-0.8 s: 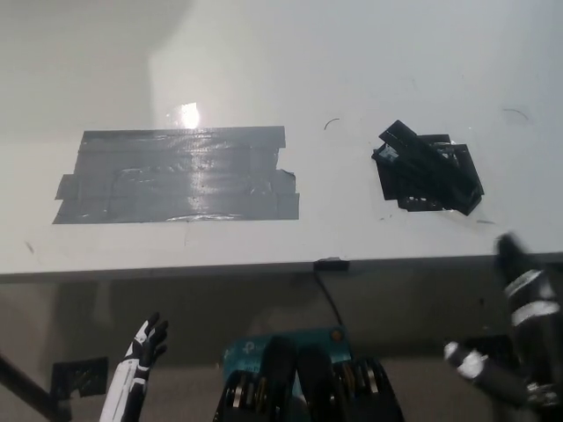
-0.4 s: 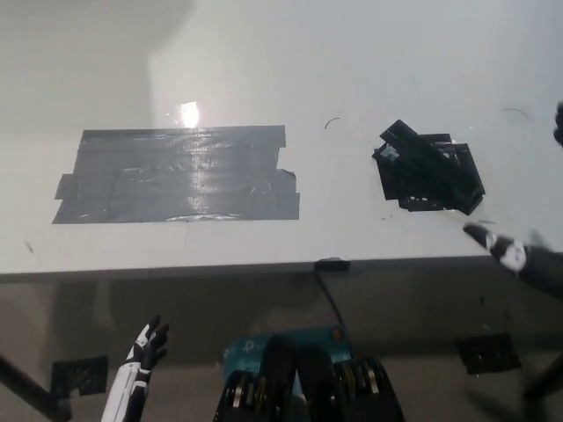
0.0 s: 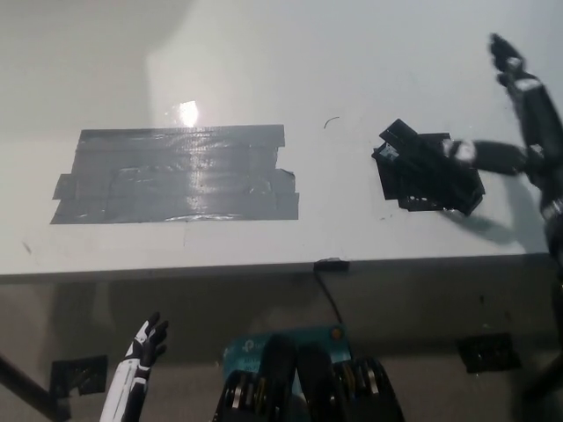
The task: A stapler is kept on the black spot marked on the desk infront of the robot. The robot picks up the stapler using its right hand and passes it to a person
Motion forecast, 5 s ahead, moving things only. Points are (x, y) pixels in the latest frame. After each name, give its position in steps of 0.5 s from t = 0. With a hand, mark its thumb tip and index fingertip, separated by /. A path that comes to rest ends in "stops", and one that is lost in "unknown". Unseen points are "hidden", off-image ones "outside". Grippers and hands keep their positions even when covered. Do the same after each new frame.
black stapler: (428, 169) (428, 169) (428, 169) (428, 169) (428, 169) (426, 170) (425, 169) (435, 161) (457, 145) (443, 134) (424, 104)
left robot hand: (165, 347)/(157, 313) (165, 344)/(158, 310) (165, 343)/(158, 309) (165, 343)/(158, 309) (165, 341)/(157, 306) (163, 337)/(155, 303) stops
right robot hand: (433, 146)/(494, 34) (401, 153)/(444, 63) (389, 168)/(421, 88) (392, 184)/(422, 105) (394, 189)/(423, 111) (398, 186)/(421, 129) (398, 184)/(422, 134) (406, 172)/(437, 128) (430, 143)/(461, 120) (416, 126)/(451, 120) (397, 89)/(433, 87)

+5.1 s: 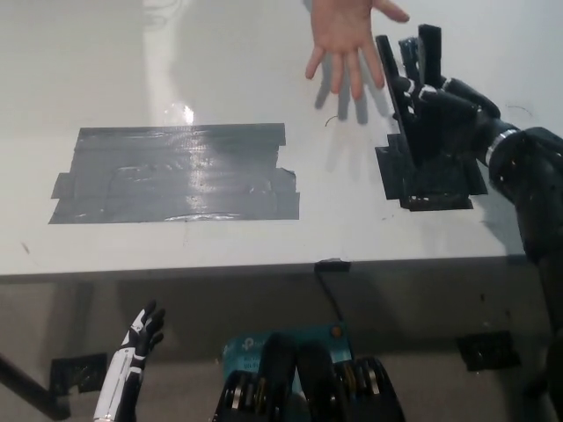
black stapler: (420, 98) (372, 31) (331, 38) (324, 49) (300, 3) hidden hidden hidden hidden hidden hidden
left robot hand: (163, 336)/(155, 302) (164, 334)/(156, 299) (167, 326)/(159, 292) (169, 323)/(162, 289) (172, 317)/(165, 283) (174, 321)/(167, 285) (175, 334)/(168, 299) (181, 321)/(174, 285) (186, 310)/(181, 274) (189, 311)/(185, 276) (190, 320)/(186, 284)
right robot hand: (393, 82)/(429, 81) (352, 22)/(387, 13) (300, 18)/(340, 0) (310, 65)/(345, 0) (306, 19)/(376, 0) (339, 72)/(388, 0) (402, 256)/(436, 166) (424, 324)/(460, 203) (419, 345)/(464, 237) (414, 366)/(461, 273) (413, 380)/(456, 287)
human hand: (407, 18)/(381, 86) (396, 38)/(387, 107) (376, 24)/(369, 85) (386, 12)/(359, 82) outside outside outside outside outside outside outside

